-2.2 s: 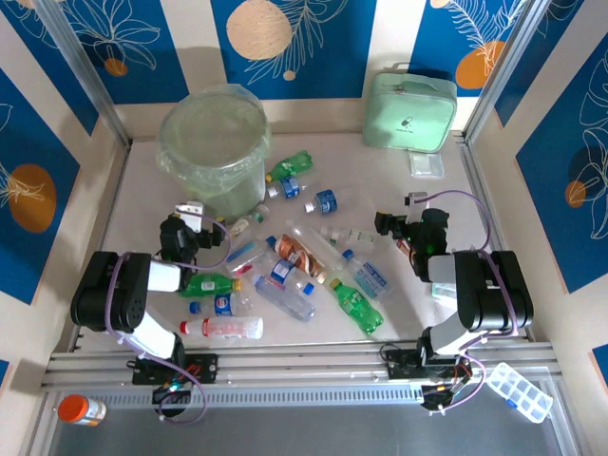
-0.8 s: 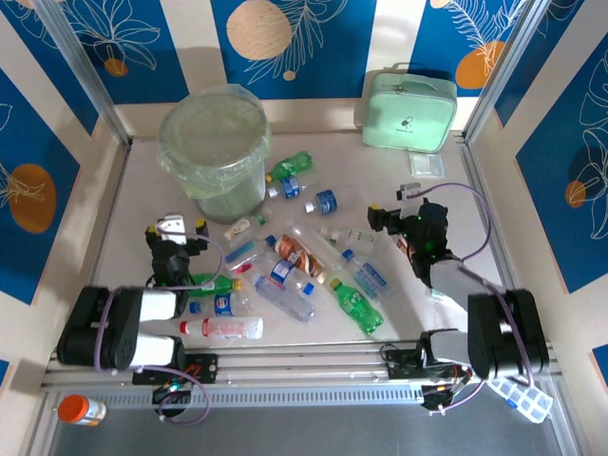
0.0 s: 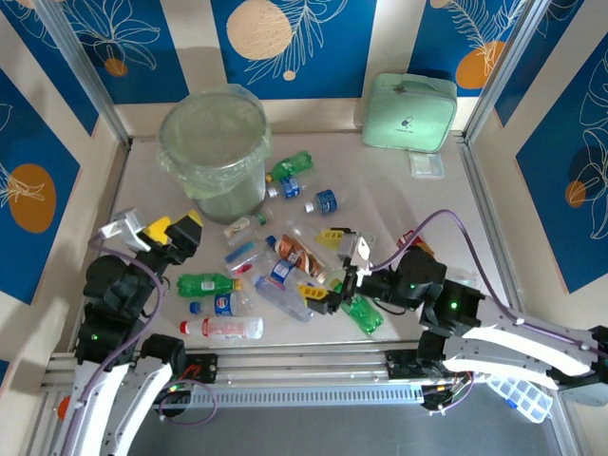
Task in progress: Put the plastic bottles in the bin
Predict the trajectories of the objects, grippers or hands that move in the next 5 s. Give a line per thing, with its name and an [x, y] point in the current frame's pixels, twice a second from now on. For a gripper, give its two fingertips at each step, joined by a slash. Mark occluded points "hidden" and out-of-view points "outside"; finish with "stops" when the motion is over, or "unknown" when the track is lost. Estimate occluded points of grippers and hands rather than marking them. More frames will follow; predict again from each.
green soda bottle with yellow cap: [358, 307] [358, 307] [358, 307] [358, 307] [358, 307] [353, 308] [347, 302] [339, 259] [313, 250] [298, 253] [298, 256]
robot's left gripper: [169, 217]/[194, 210] [214, 261]/[237, 251] [261, 261]/[295, 266] [239, 247]/[271, 254] [231, 244]/[260, 252] [222, 245]/[248, 253] [220, 244]/[246, 252] [253, 247]/[279, 261] [295, 259]/[309, 283] [292, 256]/[306, 277] [299, 263]/[306, 276]
robot's right gripper: [299, 280]/[317, 238] [336, 262]/[360, 251] [337, 283]/[366, 274] [343, 302]/[369, 287] [342, 306]/[365, 293] [343, 307]/[361, 296] [342, 301]/[359, 292] [337, 258]/[353, 253] [305, 243]/[315, 236] [293, 262]/[301, 252] [297, 265]/[305, 253]

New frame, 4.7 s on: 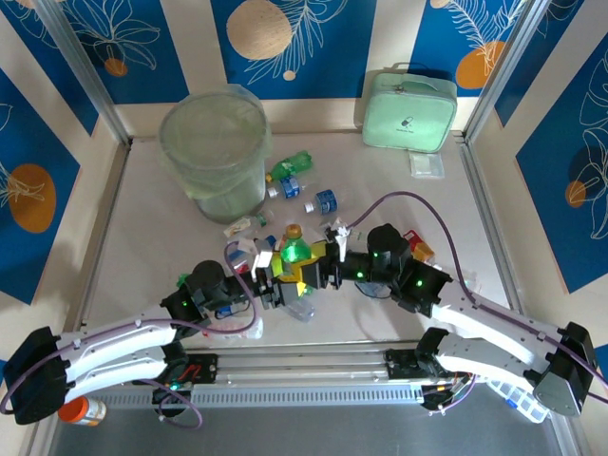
green soda bottle with yellow cap: [295, 256] [299, 256] [274, 212] [224, 120] [205, 121] hidden hidden hidden hidden hidden hidden
robot's left gripper: [296, 259]/[305, 276] [300, 265]/[306, 278] [276, 226]/[289, 234] [213, 121]/[230, 112] [208, 138]/[221, 127] [222, 166]/[234, 157] [219, 179]/[241, 161] [219, 165]/[242, 148] [194, 150]/[222, 136] [229, 222]/[253, 221] [197, 260]/[222, 254]
robot's right gripper: [294, 265]/[302, 253] [294, 268]/[307, 249] [334, 240]/[359, 227] [322, 240]/[351, 231] [312, 235]/[345, 228] [317, 234]/[350, 229] [319, 232]/[352, 228] [319, 231]/[352, 227] [320, 231]/[352, 227] [319, 234]/[349, 227] [290, 261]/[309, 244]

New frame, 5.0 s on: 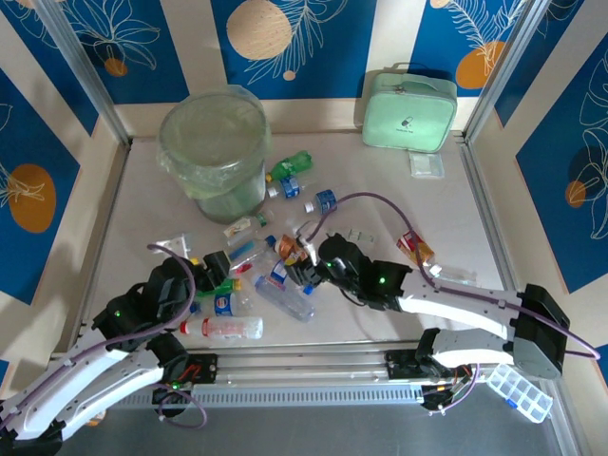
clear bottle with red cap: [225, 328] [225, 328] [225, 328] [225, 328] [224, 328] [233, 308] [253, 268] [263, 249] [259, 252] [255, 253] [243, 245]
robot's left gripper: [198, 260]/[222, 254] [163, 264]/[188, 252] [150, 271]/[173, 257] [151, 271]/[174, 257] [153, 270]/[176, 257] [184, 256]/[211, 253] [207, 246]/[234, 254] [258, 248]/[279, 263] [267, 250]/[278, 263] [267, 249]/[273, 261] [267, 251]/[271, 260]
robot's right gripper: [290, 260]/[310, 243] [255, 318]/[261, 291] [247, 340]/[248, 311] [250, 338]/[251, 317] [249, 336]/[250, 321] [255, 324]/[257, 309] [273, 281]/[280, 268] [282, 275]/[289, 264] [274, 280]/[280, 269] [268, 281]/[275, 270] [266, 283]/[274, 268]

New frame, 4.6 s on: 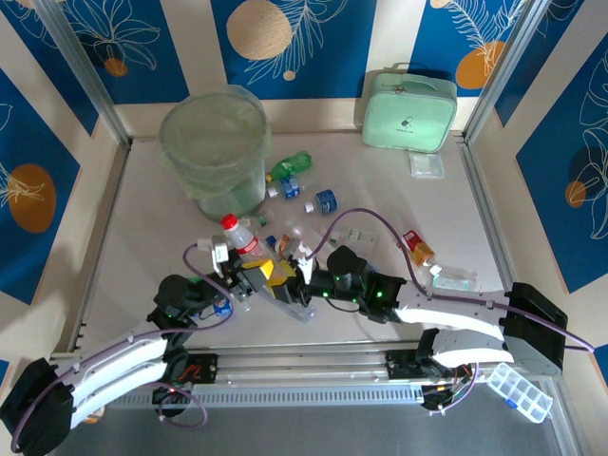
clear bottle with red cap: [255, 253] [240, 244] [226, 235] [229, 179] [211, 106] [214, 129] [219, 150] hidden hidden hidden hidden
robot's left gripper: [267, 250]/[272, 261] [266, 253]/[270, 262] [235, 228]/[244, 233] [228, 179]/[241, 178] [209, 111]/[221, 105] [216, 134]/[225, 127] [219, 160]/[240, 142] [219, 159]/[240, 139] [200, 135]/[224, 113] [165, 187]/[190, 162] [175, 259]/[195, 234]
robot's right gripper: [268, 281]/[274, 270] [263, 290]/[277, 265] [272, 280]/[293, 251] [284, 264]/[312, 242] [287, 260]/[315, 240] [276, 266]/[303, 245] [276, 264]/[305, 243] [277, 262]/[306, 242] stops

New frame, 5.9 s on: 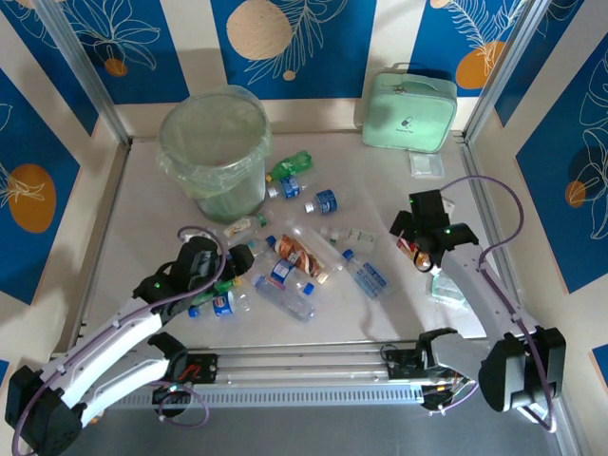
amber bottle with red label: [417, 250] [420, 250] [423, 250] [428, 246] [432, 237] [390, 202] [324, 231] [300, 246] [279, 260] [272, 271] [270, 274]
robot's left gripper: [223, 266]/[248, 254] [220, 263]/[244, 251] [215, 260]/[239, 248] [199, 258]/[223, 244] [187, 257]/[213, 243] [194, 254]/[220, 244] [208, 251]/[234, 246] [216, 247]/[242, 246] [233, 245]/[255, 250] [253, 245]/[267, 257] [264, 250]/[270, 258]
robot's right gripper: [404, 226]/[436, 240] [421, 230]/[426, 265] [422, 235]/[412, 266] [425, 238]/[419, 257] [426, 234]/[425, 249] [387, 197]/[395, 210] [318, 229]/[330, 231] [287, 249]/[296, 242] [275, 266]/[282, 255] [265, 279]/[270, 267] [266, 284]/[270, 273]

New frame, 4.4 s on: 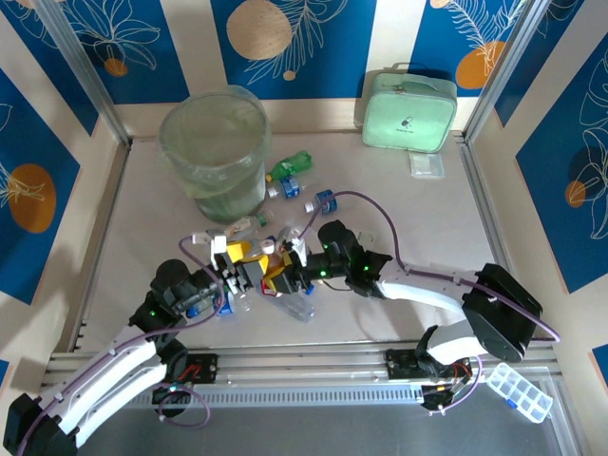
amber bottle with red label: [272, 271] [271, 274] [267, 274] [263, 274] [258, 267] [252, 259] [248, 220] [226, 126] [222, 133] [223, 143] [224, 148]
robot's left gripper: [251, 245]/[266, 256] [264, 251]/[271, 258] [263, 251]/[268, 257] [260, 252]/[265, 257] [239, 245]/[244, 250] [232, 242]/[238, 246] [226, 213]/[234, 214] [200, 102]/[208, 98] [204, 118]/[211, 113] [214, 145]/[222, 140] [213, 159]/[231, 145]
robot's right gripper: [267, 278]/[272, 266] [266, 284]/[271, 272] [262, 286]/[267, 274] [261, 287]/[267, 272] [253, 285]/[271, 256] [280, 260]/[302, 241] [298, 242]/[324, 227] [294, 248]/[321, 234] stops

